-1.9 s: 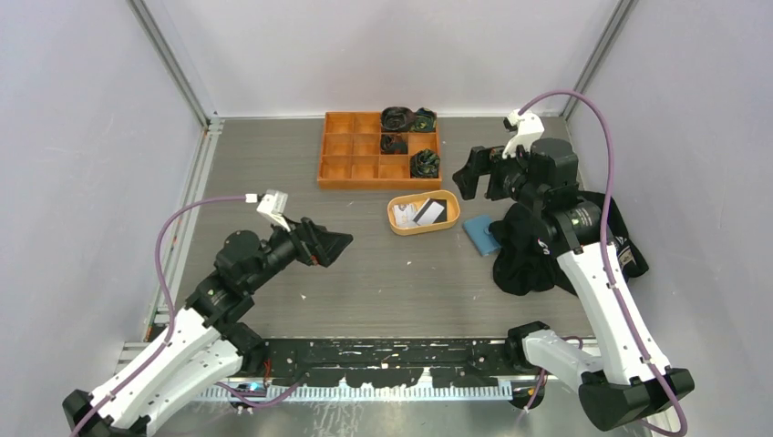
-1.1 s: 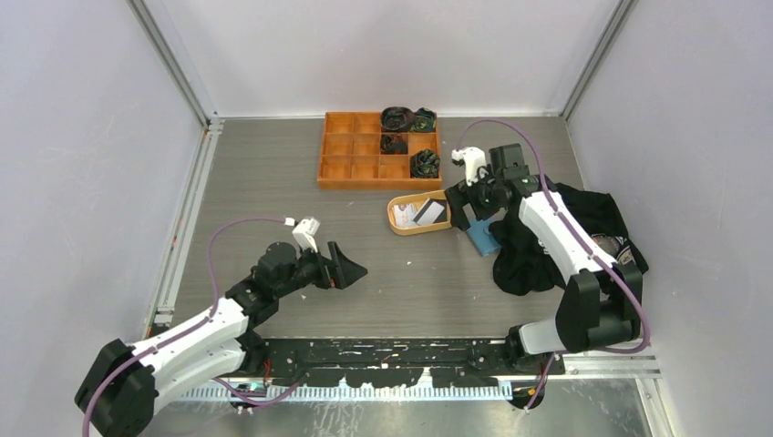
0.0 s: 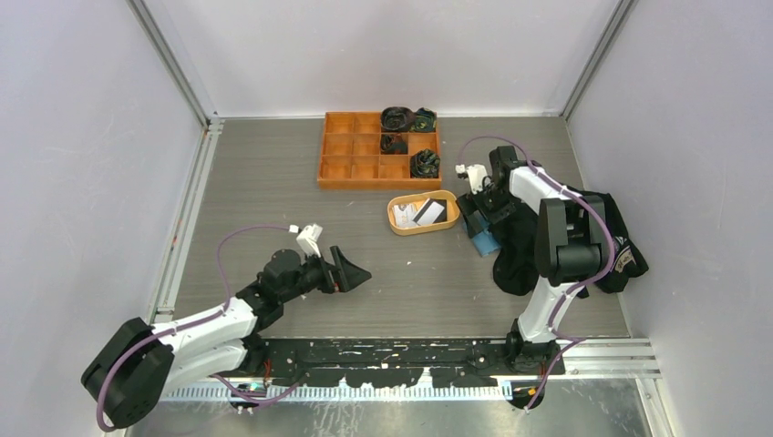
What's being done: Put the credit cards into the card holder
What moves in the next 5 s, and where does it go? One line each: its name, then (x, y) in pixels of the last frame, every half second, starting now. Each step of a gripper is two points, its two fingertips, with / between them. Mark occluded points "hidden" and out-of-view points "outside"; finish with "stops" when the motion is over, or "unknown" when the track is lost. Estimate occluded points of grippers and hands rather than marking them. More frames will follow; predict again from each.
blue card holder: (483, 235) (447, 270) (428, 289) (425, 292) (425, 292) (420, 293) stops
robot's left gripper: (351, 274)/(370, 274) (357, 281)/(376, 282) (367, 296)/(388, 302) (386, 290)/(401, 295) (392, 290)/(403, 293) (388, 291)/(398, 294) (384, 290)/(393, 293) (393, 296)/(401, 297) (404, 293)/(409, 294) (405, 290)/(409, 291) (404, 287)/(408, 288)
robot's right gripper: (471, 236)/(491, 223) (442, 260)/(452, 249) (413, 281)/(423, 255) (441, 282)/(446, 257) (441, 292)/(443, 278) (430, 299)/(430, 288) (433, 303)/(421, 282) (425, 297)/(417, 284) (422, 293)/(417, 284) stops

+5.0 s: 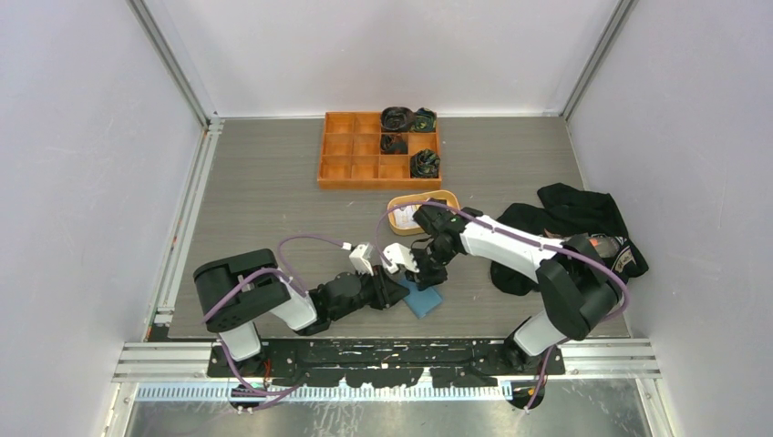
blue card holder: (419, 296) (412, 292) (408, 290) stops
robot's left gripper: (404, 287)/(408, 288) (393, 288)/(402, 290) (382, 290)/(401, 292) (374, 287)/(397, 282) (363, 291)/(389, 284) (368, 285)/(393, 279) (380, 285)/(388, 283) (368, 280)/(371, 280) (375, 275)/(376, 275) (374, 265)/(383, 268) (354, 255)/(377, 262)
robot's right gripper: (418, 289)/(417, 286) (411, 275)/(411, 275) (406, 267)/(406, 267) (406, 265)/(406, 265) (407, 265)/(407, 265) (407, 264)/(407, 264) (409, 262)/(409, 262) (424, 257)/(424, 256) (440, 257)/(449, 243) (424, 278)/(421, 247) (431, 279)/(432, 250)

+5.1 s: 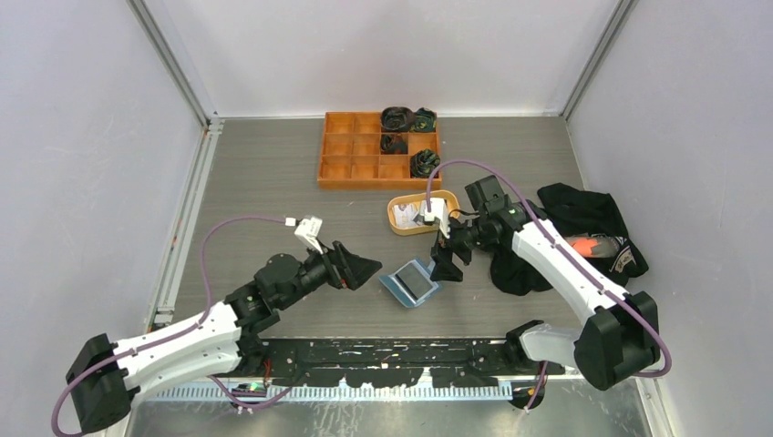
robot's left gripper: (361, 258)/(381, 263) (400, 281)/(417, 288) (402, 286)/(422, 292) (398, 283)/(418, 288) (393, 288)/(410, 291) stops
robot's right gripper: (431, 277)/(434, 249) (428, 272)/(435, 249) (427, 268)/(436, 248) (425, 269)/(433, 260) (416, 276)/(423, 271) (419, 279)/(428, 274) (410, 278)/(419, 275) (403, 279)/(410, 278) stops

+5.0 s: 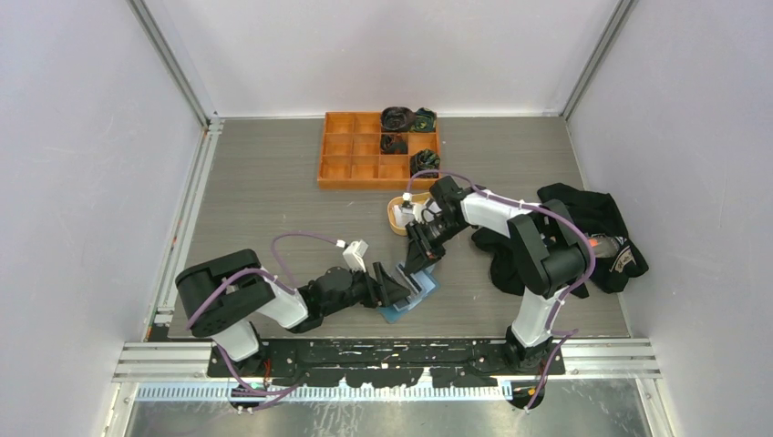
robot's left gripper: (393, 288)/(408, 289) (392, 287)/(407, 287) (389, 286)/(404, 287) (391, 287)/(407, 289) (392, 287)/(406, 288) (392, 287)/(405, 288) (392, 286)/(405, 287) (393, 286)/(406, 286) (393, 286)/(407, 286) (388, 286)/(401, 285) (366, 287)/(382, 286)
robot's right gripper: (405, 274)/(409, 274) (408, 275)/(412, 275) (402, 276)/(406, 276) (399, 277)/(401, 277) (397, 280)/(399, 280) (404, 278)/(406, 279) (414, 275)/(420, 261) (414, 306)/(414, 275) (408, 295)/(412, 263) (412, 286)/(418, 261) (410, 286)/(417, 261)

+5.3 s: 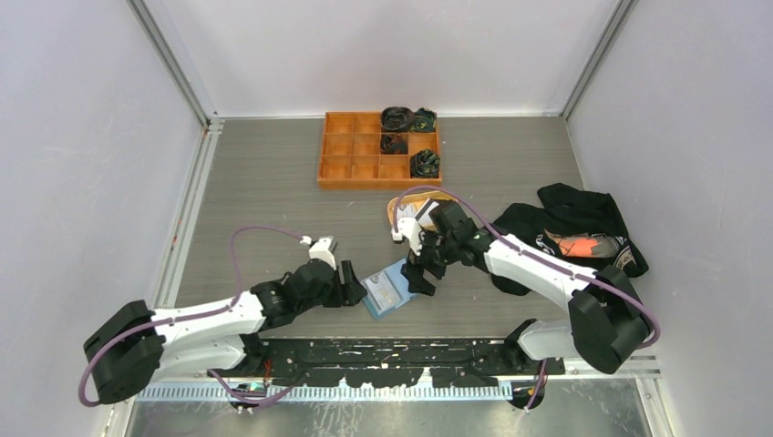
robot's left gripper: (346, 290)/(366, 290) (346, 286)/(372, 288) (345, 269)/(372, 274) (340, 270)/(367, 275) (352, 277)/(378, 279) (351, 275)/(377, 276) (354, 260)/(379, 260) (363, 232)/(374, 228) (373, 226)/(383, 222) stops
robot's right gripper: (410, 288)/(417, 259) (421, 257)/(435, 235) (414, 213)/(434, 193) (404, 194)/(421, 176) (422, 187)/(442, 177) (418, 200)/(440, 194) (406, 205)/(423, 204) (403, 205)/(417, 205) (403, 205)/(419, 207) (396, 207)/(410, 210) (396, 206)/(406, 211)

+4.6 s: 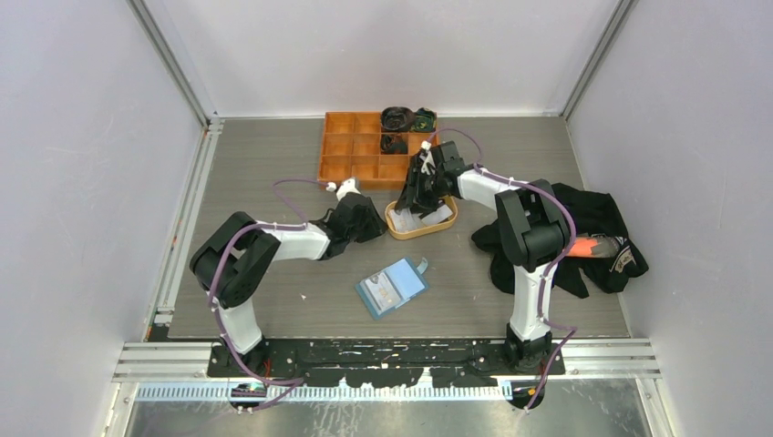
white credit card: (406, 220) (407, 222) (408, 223) (409, 223) (411, 220) (412, 215) (411, 214) (414, 215) (421, 213) (432, 203) (422, 211)
robot's left gripper: (377, 229)/(386, 226) (377, 229)/(386, 226) (377, 230)/(387, 226) (377, 229)/(387, 226) (379, 228)/(389, 224) (375, 231)/(386, 227) (373, 236)/(384, 233) (374, 236)/(384, 232) (375, 234)/(385, 231) (384, 234)/(392, 231) (389, 244)/(400, 252)
robot's right gripper: (395, 209)/(408, 212) (393, 204)/(402, 208) (396, 214)/(404, 216) (397, 225)/(405, 226) (405, 225)/(406, 225) (409, 215)/(410, 215) (408, 215)/(411, 216) (413, 213)/(416, 215) (421, 212)/(421, 213) (432, 201)/(432, 201) (422, 209)/(422, 209)

